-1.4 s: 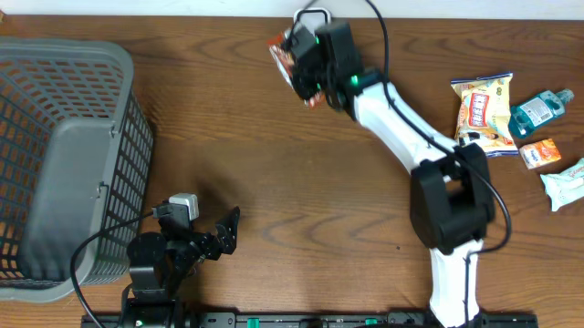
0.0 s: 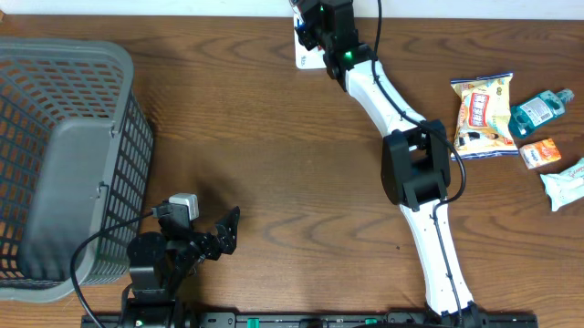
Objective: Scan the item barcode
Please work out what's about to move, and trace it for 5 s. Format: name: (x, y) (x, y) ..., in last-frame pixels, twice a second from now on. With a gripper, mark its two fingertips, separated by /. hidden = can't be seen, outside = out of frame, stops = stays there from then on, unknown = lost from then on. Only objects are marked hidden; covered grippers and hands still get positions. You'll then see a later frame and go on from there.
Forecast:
red candy bar: (315, 27) (429, 56) (476, 137) (505, 189) stops
yellow snack bag: (484, 117) (484, 117) (481, 114) (474, 108) stops
robot's right gripper: (307, 9)/(307, 9) (442, 38)/(442, 38) (530, 133)/(530, 133) (505, 130)/(548, 153) (521, 93)/(577, 124) (530, 113)/outside (470, 131)/(531, 131) (435, 171)/(488, 161) (416, 183)/(462, 178) (409, 188)/(453, 184) (409, 188)/(453, 184)

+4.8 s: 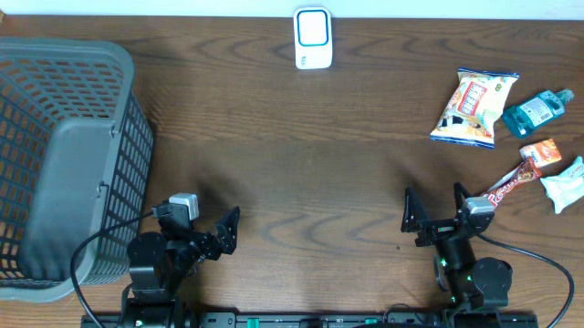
robot's left gripper: (199, 205)/(237, 210) (192, 193)/(232, 199) (177, 184)/(223, 194) (178, 182)/(225, 195) (172, 183)/(219, 192) stops

